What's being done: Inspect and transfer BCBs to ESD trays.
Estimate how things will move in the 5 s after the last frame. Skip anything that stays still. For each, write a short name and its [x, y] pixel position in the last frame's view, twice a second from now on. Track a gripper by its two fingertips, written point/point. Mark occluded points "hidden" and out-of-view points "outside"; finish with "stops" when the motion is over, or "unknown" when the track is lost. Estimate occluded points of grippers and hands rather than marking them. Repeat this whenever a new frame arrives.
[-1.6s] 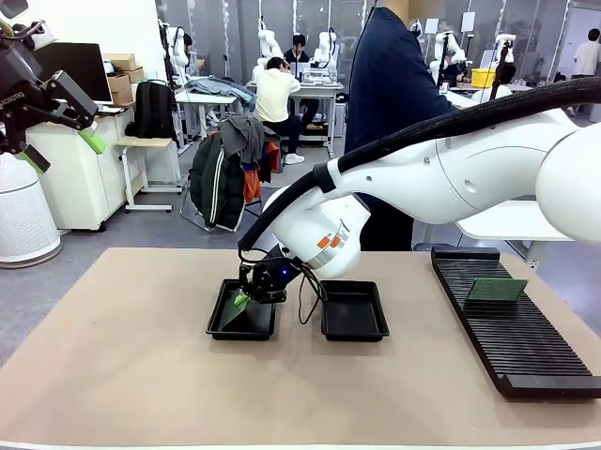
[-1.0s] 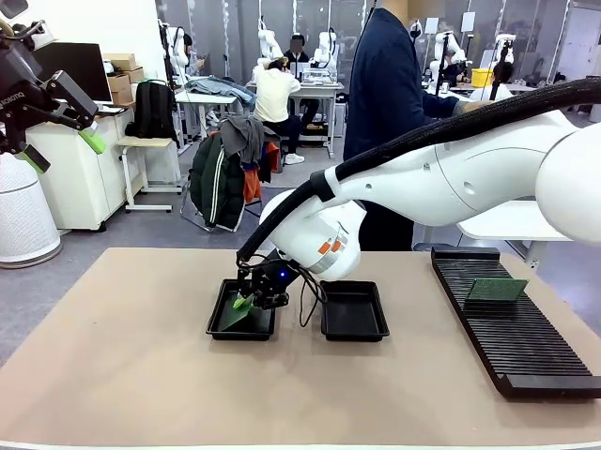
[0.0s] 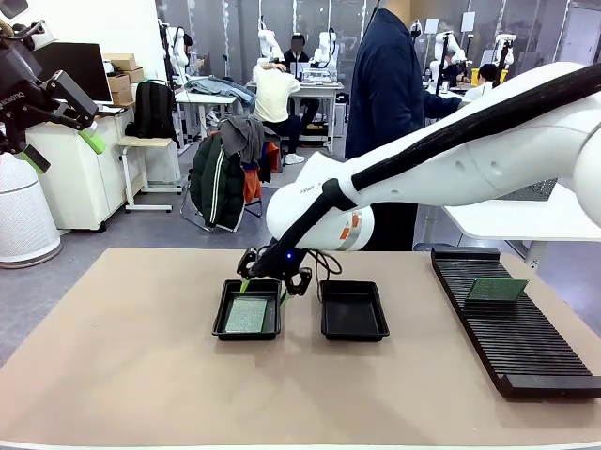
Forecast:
robot's left gripper: [100, 151]/[48, 168] [100, 151]/[48, 168] [100, 151]/[48, 168] [100, 151]/[48, 168] [100, 151]/[48, 168] [100, 151]/[48, 168] [124, 159]/[74, 173] [186, 203]/[141, 211] [227, 247]/[186, 249] [237, 277]/[198, 275] [232, 300]/[194, 297]
robot's right gripper: [278, 303]/[241, 289] [292, 288]/[251, 278] [302, 285]/[261, 277] [300, 286]/[259, 278] [300, 286]/[259, 278] [300, 286]/[259, 278] [304, 274]/[264, 260] [339, 264]/[302, 240] [371, 260]/[339, 230] [380, 260]/[349, 229] [379, 261]/[348, 229]

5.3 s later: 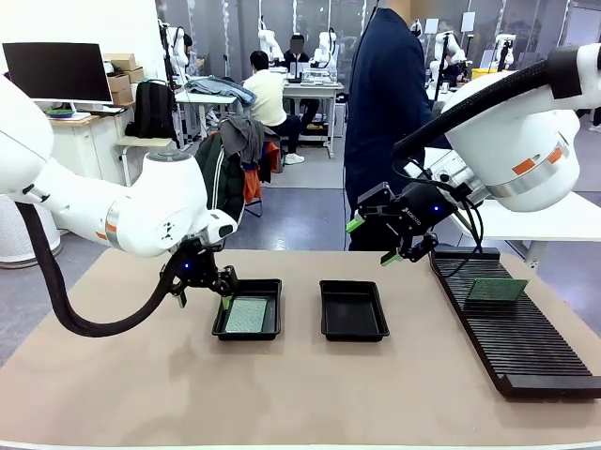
green circuit board: [246, 315] [246, 315] [246, 315] [246, 315] [246, 315] [246, 315] [245, 315] [245, 315] [245, 315] [242, 311] [229, 293]
black plastic tray: [249, 309] [249, 309] [249, 309] [249, 309] [249, 309] [249, 309] [248, 309] [247, 309] [248, 309] [245, 305] [231, 287]
robot's left gripper: [226, 308]/[187, 305] [229, 312]/[190, 309] [236, 313]/[199, 311] [237, 315]/[204, 313] [234, 315]/[209, 314] [227, 315]/[215, 315] [224, 313]/[223, 313] [225, 314]/[224, 314] [225, 314]/[224, 314] [222, 310]/[221, 310] [212, 291]/[210, 292]

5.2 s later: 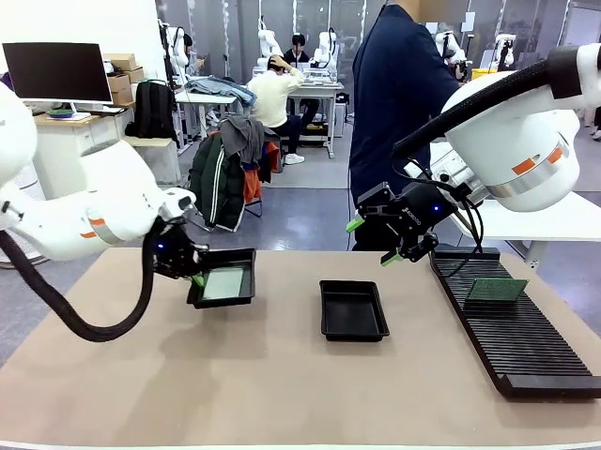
green circuit board: [223, 284] [161, 285] [137, 298] [114, 312] [110, 322] stops
black plastic tray: [224, 278] [160, 278] [137, 291] [113, 304] [109, 315] stops
robot's left gripper: [199, 284]/[198, 284] [138, 284]/[137, 284] [98, 295]/[97, 295] [81, 308]/[79, 308] [84, 319]/[83, 319] [85, 320]/[84, 320] [85, 319]/[84, 320] [85, 319]/[84, 320] [97, 315]/[69, 320] [100, 312]/[63, 317] [98, 301]/[56, 307]

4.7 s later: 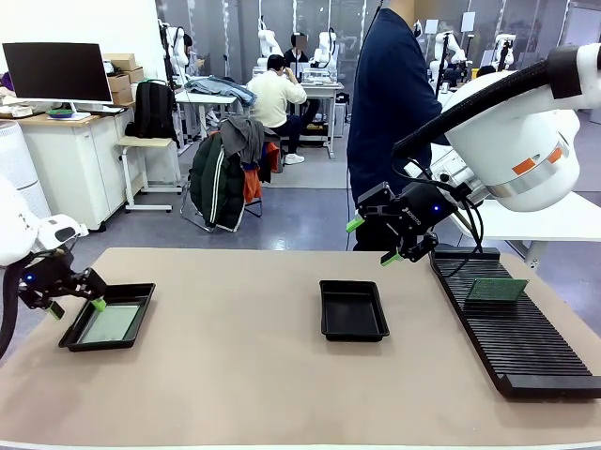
robot's left gripper: [100, 310]/[62, 316] [97, 289]/[54, 294] [100, 267]/[56, 270] stops
robot's right gripper: [379, 261]/[348, 229] [379, 261]/[348, 229] [379, 261]/[348, 229] [379, 261]/[348, 229] [379, 261]/[348, 229] [379, 261]/[348, 229] [386, 259]/[354, 228] [479, 237]/[448, 224] [569, 206]/[561, 219] [584, 198]/[599, 223] [583, 193]/outside

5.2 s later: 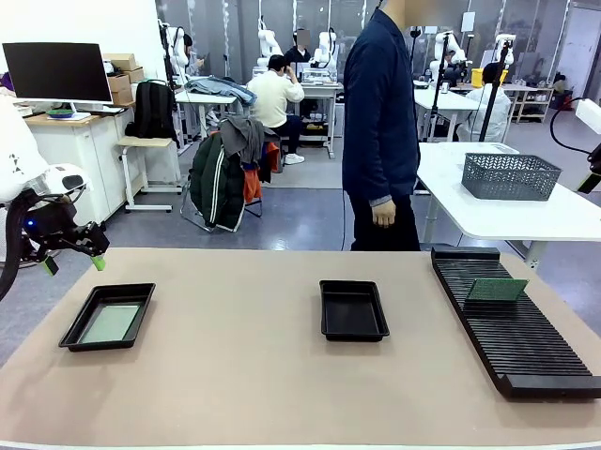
robot's right gripper: [584, 192]/outside [583, 193]/outside [557, 206]/[577, 235] [520, 241]/[536, 271] [503, 264]/[518, 292] [503, 271]/[517, 298] [502, 271]/[515, 298] [502, 270]/[515, 298] [501, 274]/[511, 296] [502, 279]/[508, 294] [503, 283]/[506, 291]

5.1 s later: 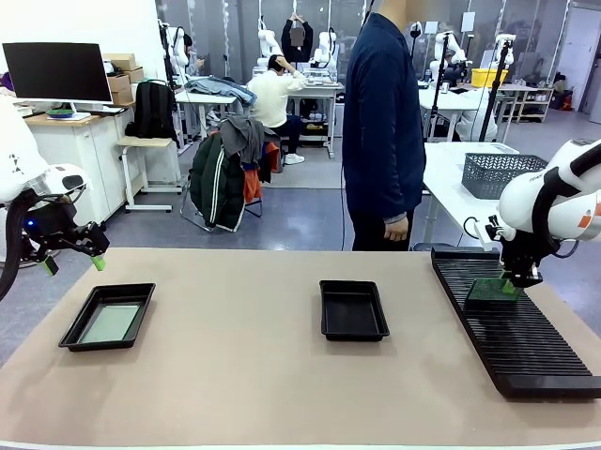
green circuit board: [497, 290] [497, 289] [497, 289] [497, 289] [500, 282] [516, 260] [566, 217] [589, 195] [599, 184] [588, 186] [570, 189]
robot's right gripper: [503, 284]/[506, 291] [505, 288]/[505, 289] [506, 289]/[506, 290] [505, 289]/[506, 290] [506, 287]/[506, 288] [525, 259]/[526, 259] [579, 216]/[579, 217] outside outside outside outside

